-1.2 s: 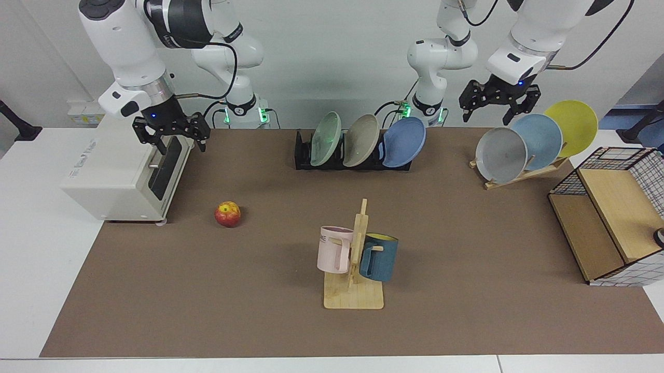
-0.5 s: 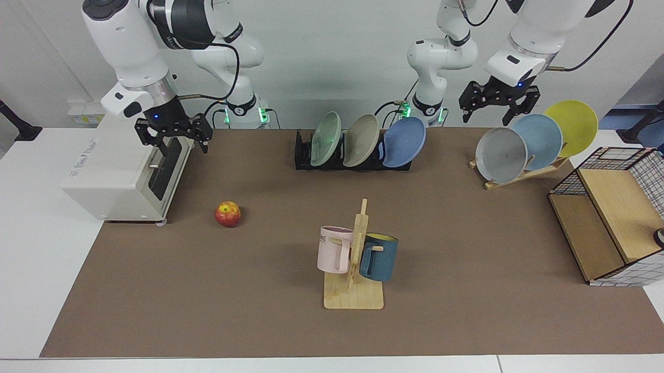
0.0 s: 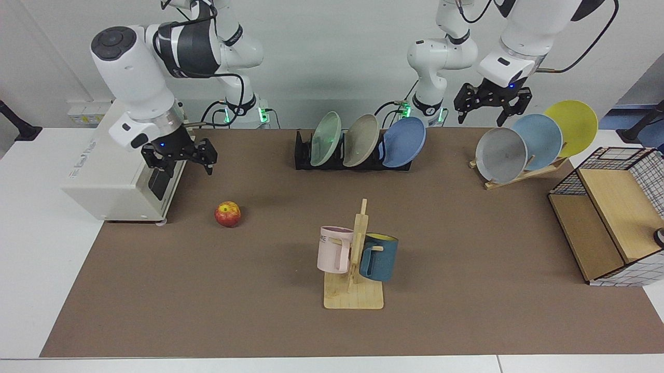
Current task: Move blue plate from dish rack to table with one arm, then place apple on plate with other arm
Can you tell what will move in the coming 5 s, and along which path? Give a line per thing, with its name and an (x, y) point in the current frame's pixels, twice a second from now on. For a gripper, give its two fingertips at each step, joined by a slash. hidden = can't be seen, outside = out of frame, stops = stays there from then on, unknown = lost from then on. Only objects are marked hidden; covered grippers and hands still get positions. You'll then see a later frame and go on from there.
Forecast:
blue plate: (403, 142) (403, 142) (403, 142) (403, 142) (401, 141) (404, 141) (411, 152) (405, 187) (372, 204) (348, 200) (344, 205)
red apple: (228, 214) (228, 214) (228, 214) (228, 214) (228, 214) (225, 214) (219, 209) (207, 193) (201, 180) (209, 180) (215, 182)
robot's left gripper: (461, 122)/(497, 125) (431, 128)/(462, 131) (417, 136)/(444, 140) (409, 139)/(432, 143) (412, 139)/(418, 140) (416, 133)/(420, 133) (429, 146)/(433, 146) (424, 185)/(428, 186) (391, 205)/(395, 205) (366, 198)/(371, 199) (372, 194)/(388, 198)
robot's right gripper: (174, 177)/(210, 174) (196, 215)/(230, 211) (211, 223)/(241, 220) (213, 221)/(242, 218) (216, 218)/(244, 215) (219, 218)/(241, 216) (210, 216)/(235, 214) (197, 193)/(224, 192) (192, 184)/(219, 183) (200, 183)/(227, 183) (203, 183)/(230, 183)

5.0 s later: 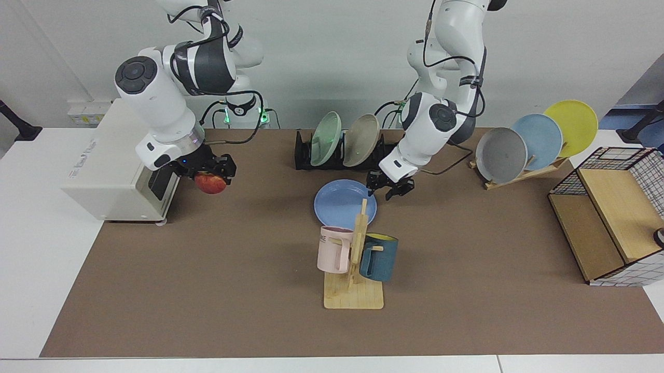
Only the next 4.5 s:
red apple: (211, 181) (262, 184) (319, 181) (350, 192) (352, 201) stops
robot's left gripper: (369, 195)/(385, 199) (426, 161)/(447, 163) (454, 136)/(490, 138) (464, 134)/(500, 136) stops
robot's right gripper: (202, 183)/(229, 183) (254, 185)/(280, 186) (308, 181)/(333, 185) (344, 193)/(366, 198) (342, 201)/(363, 207) (335, 202)/(361, 209) (328, 196)/(358, 200) (239, 211)/(273, 208) (158, 198)/(194, 193) (156, 172)/(194, 167)

